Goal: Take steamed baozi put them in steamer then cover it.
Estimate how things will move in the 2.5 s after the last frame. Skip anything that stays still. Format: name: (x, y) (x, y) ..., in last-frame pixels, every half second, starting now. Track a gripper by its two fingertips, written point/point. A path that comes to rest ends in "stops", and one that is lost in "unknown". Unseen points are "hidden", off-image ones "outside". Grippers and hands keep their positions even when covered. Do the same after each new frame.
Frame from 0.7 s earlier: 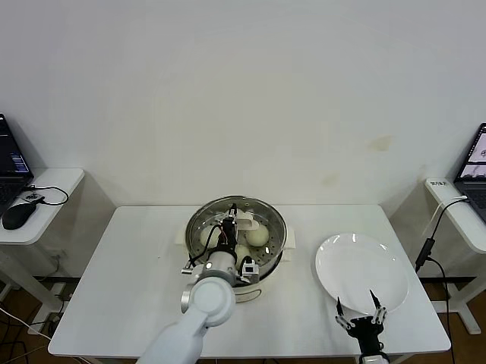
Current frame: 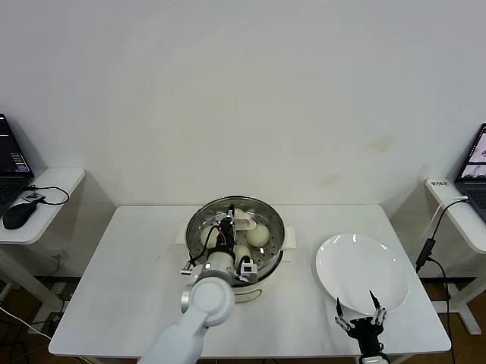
robot's left gripper: (233, 204)/(233, 207) (228, 200)/(231, 215) (207, 211)/(221, 235) (158, 253)/(191, 267) (126, 298)/(161, 299) (120, 315)/(155, 313)
robot's right gripper: (369, 292)/(339, 298) (367, 293)/(337, 300) (365, 295)/(335, 302) (358, 294)/(326, 302) (359, 303)/(328, 311) (356, 308)/(325, 317)

